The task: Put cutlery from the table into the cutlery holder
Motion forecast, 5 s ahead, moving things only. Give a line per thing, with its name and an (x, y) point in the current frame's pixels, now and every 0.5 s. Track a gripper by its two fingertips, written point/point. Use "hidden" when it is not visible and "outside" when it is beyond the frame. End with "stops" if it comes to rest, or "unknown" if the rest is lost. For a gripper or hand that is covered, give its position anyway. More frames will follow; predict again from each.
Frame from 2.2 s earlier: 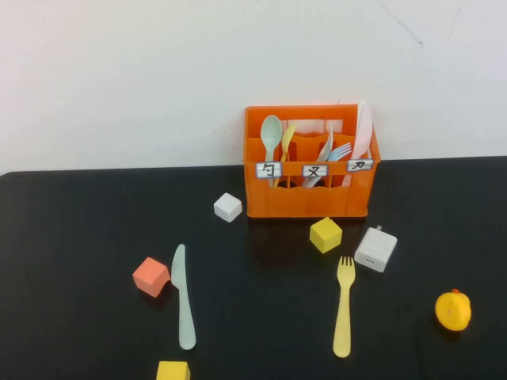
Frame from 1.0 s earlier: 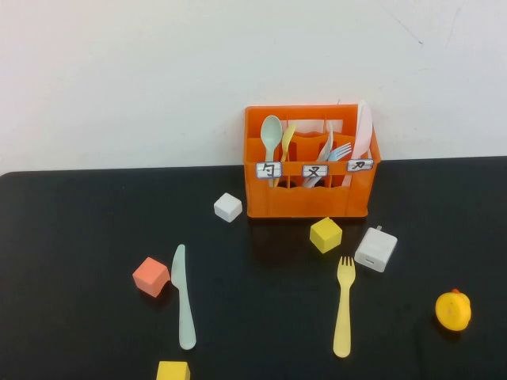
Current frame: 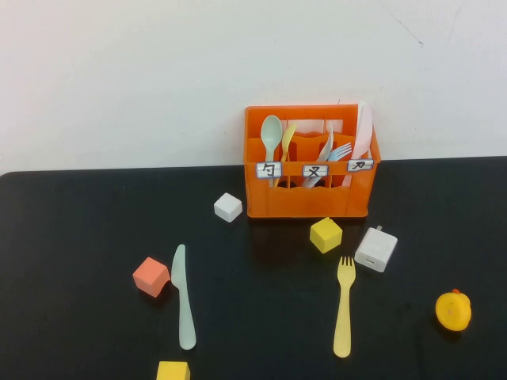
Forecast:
pale green plastic knife: (184, 297) (184, 297) (184, 297) (184, 297) (184, 297) (184, 297) (184, 297) (185, 297) (185, 297) (182, 299) (178, 285)
robot's left gripper: outside outside outside (20, 319)/(20, 319) (140, 319)/(140, 319) (169, 315)/(186, 311) (182, 314)/(207, 306) (176, 317)/(200, 306) (172, 325)/(197, 316) (178, 323)/(189, 320) (166, 315)/(178, 313)
robot's right gripper: outside outside outside outside outside (486, 356)/(486, 356) (483, 355)/(483, 355) (481, 353)/(481, 353) stops

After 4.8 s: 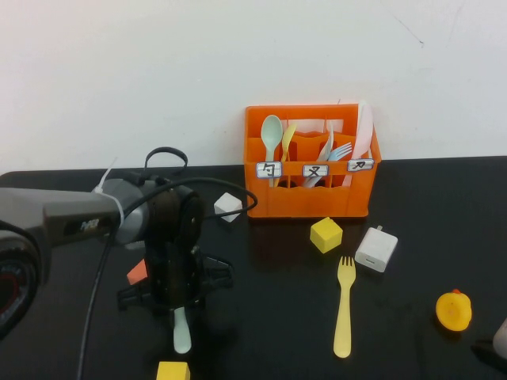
pale green plastic knife: (179, 301) (176, 262) (186, 205) (217, 121) (249, 38) (315, 51) (382, 64) (385, 70) (386, 73) (363, 95) (363, 109)
robot's left gripper: (176, 324)/(187, 321) (161, 298)/(172, 296) (176, 217)/(188, 215) (228, 113)/(241, 110) (245, 47)/(257, 44) (292, 59)/(303, 58) (371, 91)/(382, 94) (373, 97)/(385, 100) (374, 100)/(385, 103) (349, 113)/(359, 116) (352, 129)/(362, 132)
robot's right gripper: (480, 351)/(480, 351) (480, 350)/(480, 350) (480, 350)/(480, 350) (480, 350)/(480, 350) (480, 350)/(480, 350) (479, 351)/(479, 351) (479, 355)/(479, 355) (481, 370)/(481, 370) (483, 378)/(483, 378) (482, 374)/(482, 374) (480, 363)/(480, 363)

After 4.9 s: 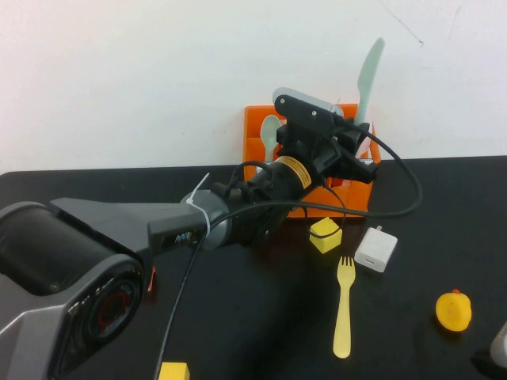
pale green plastic knife: (364, 103) (361, 133) (360, 146) stops
robot's left gripper: (352, 125)/(362, 128) (342, 132)/(373, 142) (341, 89)/(345, 91) (253, 100)/(253, 100) (127, 275)/(128, 275) outside (21, 359)/(21, 359) (27, 353)/(27, 353) (24, 357)/(24, 357) stops
robot's right gripper: (480, 363)/(480, 363) (480, 362)/(480, 362) (479, 345)/(479, 345) (470, 347)/(470, 347) (420, 344)/(420, 344) (324, 338)/(324, 338) (346, 312)/(356, 304) (338, 324)/(363, 313) (331, 332)/(358, 320) (338, 347)/(364, 329) (338, 351)/(362, 333)

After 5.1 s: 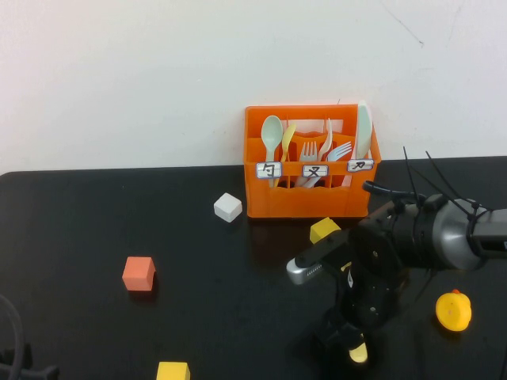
yellow plastic fork: (350, 312) (345, 319) (332, 292) (312, 235) (304, 168) (301, 98) (305, 75) (310, 92) (310, 126) (310, 151) (310, 151)
robot's left gripper: (24, 357)/(24, 357) (24, 357)/(24, 357) (24, 357)/(24, 357) (27, 354)/(27, 354) (30, 350)/(31, 350) (35, 345)/(35, 345) (37, 343)/(37, 343) (36, 344)/(37, 344) (36, 344)/(36, 344) (35, 343)/(35, 343) (18, 332)/(18, 332)
robot's right gripper: (340, 351)/(361, 334) (346, 348)/(356, 340) (341, 325)/(352, 318) (322, 268)/(334, 261) (279, 178)/(291, 172) (302, 96)/(315, 92) (295, 101)/(308, 97) (305, 121)/(317, 117) (300, 124)/(323, 119) (304, 72)/(308, 70) (360, 105)/(360, 105)

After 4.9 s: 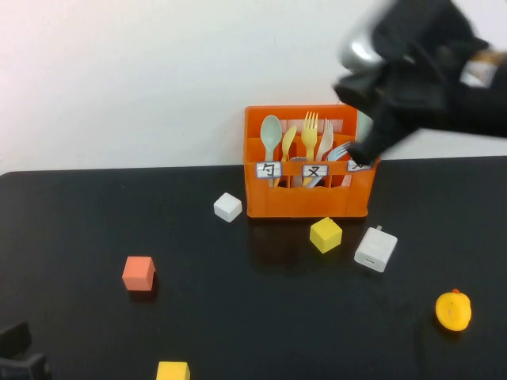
robot's left gripper: (23, 335)/(23, 335) (24, 324)/(24, 324) (35, 325)/(35, 325) outside outside outside outside outside outside stops
robot's right gripper: (345, 95)/(345, 95) (458, 223)/(459, 223) outside outside outside outside outside outside outside outside outside

